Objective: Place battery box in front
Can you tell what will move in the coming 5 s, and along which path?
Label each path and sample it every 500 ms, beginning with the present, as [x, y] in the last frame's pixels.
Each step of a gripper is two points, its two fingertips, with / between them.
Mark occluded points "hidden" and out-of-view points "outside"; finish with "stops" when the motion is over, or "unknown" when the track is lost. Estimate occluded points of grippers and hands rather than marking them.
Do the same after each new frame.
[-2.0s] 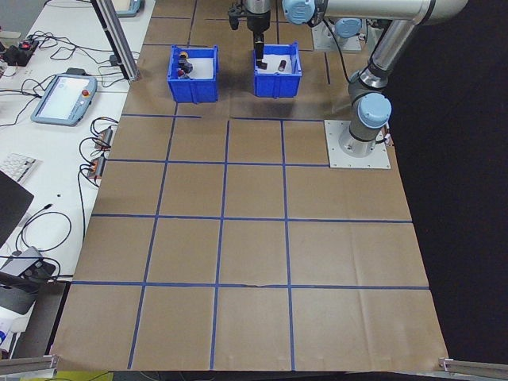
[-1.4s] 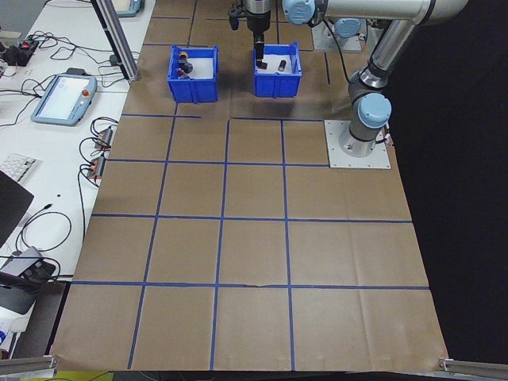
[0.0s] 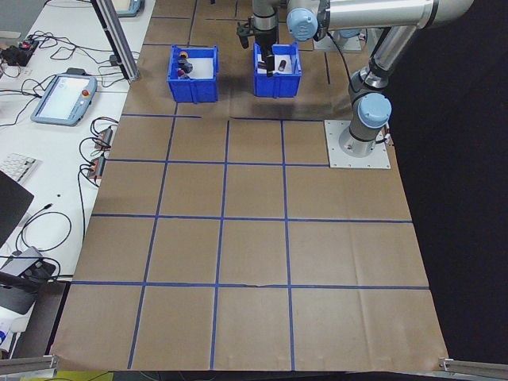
blue bin with coloured push buttons: [193, 74] [193, 74] [193, 74] [193, 74] [193, 74] [192, 73] [187, 65] [181, 53] [172, 17] [191, 2] [211, 0]
blue bin with dark batteries: [277, 70] [277, 70] [277, 70] [277, 70] [277, 70] [277, 70] [277, 70] [277, 70] [275, 71] [258, 76] [235, 73]
left gripper: outside [185, 18]/[203, 25] [192, 37]/[213, 41] [198, 53]/[220, 56] [201, 61]/[221, 63] [204, 66]/[221, 68] [204, 57]/[215, 59] [202, 44]/[208, 46] [193, 10]/[198, 12] outside outside
right gripper: [271, 75]/[265, 61] [292, 71]/[273, 63] [299, 70]/[282, 66] [302, 71]/[288, 68] [302, 72]/[288, 70] [302, 74]/[289, 72] [301, 72]/[292, 71] [300, 71]/[294, 70] [299, 70]/[293, 69] [285, 74]/[279, 73] [261, 71]/[255, 71]

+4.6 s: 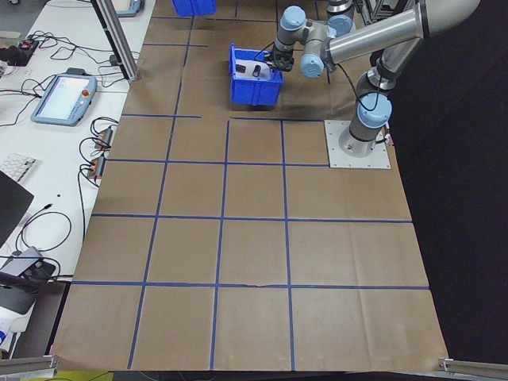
blue bin with coloured push buttons: [194, 0] [214, 0] [235, 0] [246, 1] [253, 3] [258, 16] [261, 34] [264, 52] [267, 58] [271, 61] [274, 64]
blue bin with dark batteries: [256, 76] [232, 72] [208, 68] [201, 66] [200, 64] [200, 65] stops
left gripper: outside outside outside outside [272, 5]/[278, 6] [275, 15]/[281, 16] [278, 29]/[284, 30] [282, 43]/[288, 44] [281, 46]/[291, 47] [280, 48]/[294, 49] [279, 49]/[297, 51]
right gripper: [283, 75]/[277, 74] [257, 71]/[251, 70] [231, 67]/[225, 66] [224, 65]/[217, 64] [223, 65]/[217, 63] [233, 62]/[226, 59] [247, 58]/[240, 53] [262, 55]/[254, 47] [262, 55]/[257, 46] [260, 56]/[259, 45] [258, 56]/[261, 44]

